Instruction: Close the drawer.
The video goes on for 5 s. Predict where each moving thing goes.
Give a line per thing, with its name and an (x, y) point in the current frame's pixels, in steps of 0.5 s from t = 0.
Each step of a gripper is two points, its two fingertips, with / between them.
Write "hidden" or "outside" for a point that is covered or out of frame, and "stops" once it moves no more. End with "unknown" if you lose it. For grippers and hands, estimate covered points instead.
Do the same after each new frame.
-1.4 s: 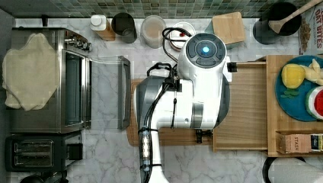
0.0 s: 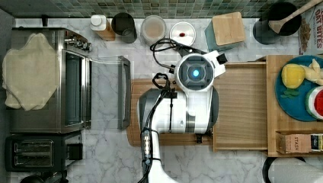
wooden drawer: (241, 106) (241, 106) (241, 106) (241, 106) (243, 106) (246, 106) (257, 106) (278, 106) (284, 106) stops
gripper: (191, 77)/(187, 76) (186, 94)/(181, 94) (185, 99)/(181, 99) (187, 103)/(182, 103) (190, 100)/(186, 100) (203, 99)/(198, 99) (212, 99)/(208, 99) (241, 98)/(237, 98) (254, 98)/(250, 98) stops

